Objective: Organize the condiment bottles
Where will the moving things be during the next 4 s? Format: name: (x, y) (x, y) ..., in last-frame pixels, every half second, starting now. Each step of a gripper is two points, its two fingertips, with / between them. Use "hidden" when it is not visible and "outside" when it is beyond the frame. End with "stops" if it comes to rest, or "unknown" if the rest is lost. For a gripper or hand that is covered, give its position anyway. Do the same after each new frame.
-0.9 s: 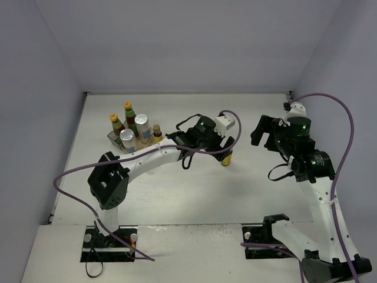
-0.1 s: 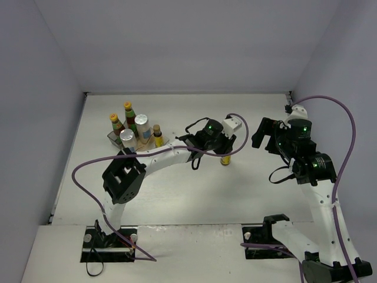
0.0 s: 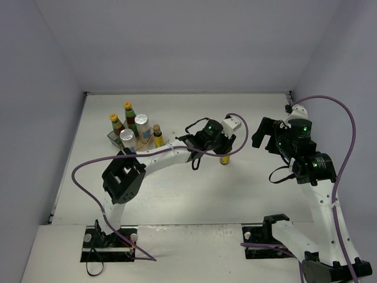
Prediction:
small yellow-label bottle: (226, 153) (192, 144) (157, 145) (147, 150) stops
left gripper: (224, 152)/(230, 147) (188, 147)/(194, 142) (151, 144)/(158, 139) (142, 149)/(149, 144) (140, 153)/(149, 149) (137, 153)/(149, 152) (118, 163)/(132, 161) (104, 181)/(117, 178) (98, 190)/(112, 186)
right gripper: (254, 147)/(267, 151) (250, 146)/(263, 150) (246, 143)/(259, 147) (244, 144)/(258, 147) (244, 145)/(258, 148) (243, 145)/(257, 149) (246, 146)/(260, 150) (252, 151)/(266, 155) (256, 164)/(271, 168)

